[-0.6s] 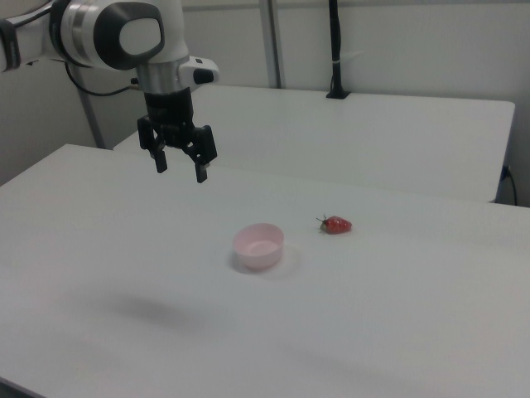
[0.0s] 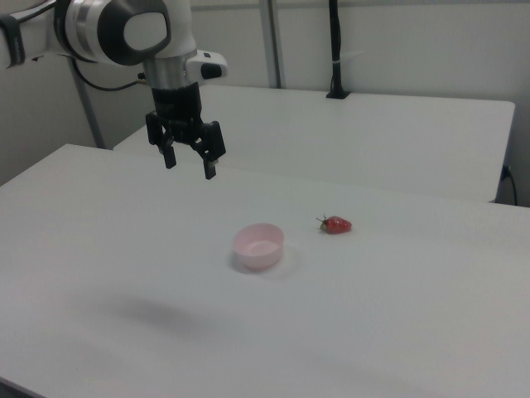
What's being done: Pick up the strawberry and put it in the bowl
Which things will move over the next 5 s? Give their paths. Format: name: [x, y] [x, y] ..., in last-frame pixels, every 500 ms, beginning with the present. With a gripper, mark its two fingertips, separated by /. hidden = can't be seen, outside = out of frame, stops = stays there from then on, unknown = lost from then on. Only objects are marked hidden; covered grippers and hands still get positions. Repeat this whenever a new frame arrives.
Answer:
red strawberry: [335, 225] [335, 225] [335, 225] [335, 225] [335, 225] [335, 225] [335, 225] [336, 225] [337, 220] [339, 211] [340, 201]
black two-finger gripper: [171, 167]/[210, 177] [211, 168]/[249, 178] [252, 170]/[288, 179] [289, 178]/[322, 188] [320, 196]/[352, 207] [327, 204]/[352, 218] [332, 212]/[349, 228] [335, 219]/[349, 236] [339, 217]/[349, 232] [341, 208]/[350, 220] [344, 199]/[350, 208]

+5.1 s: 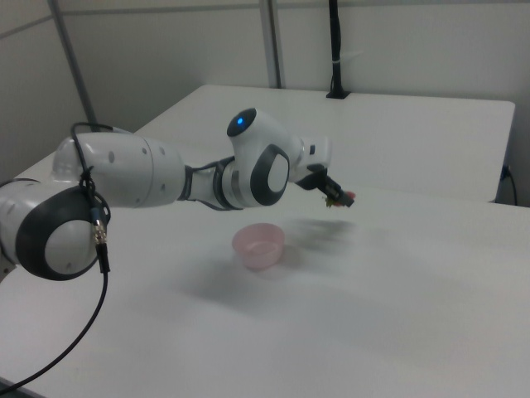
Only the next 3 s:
red strawberry: [340, 199] [311, 198] [277, 212] [262, 233] [263, 247] stops
black two-finger gripper: [344, 197]/[350, 205] [316, 196]/[321, 204] [283, 210]/[289, 219] [258, 221]/[271, 232] [235, 218]/[260, 231] [184, 195]/[216, 204] [152, 181]/[187, 187]

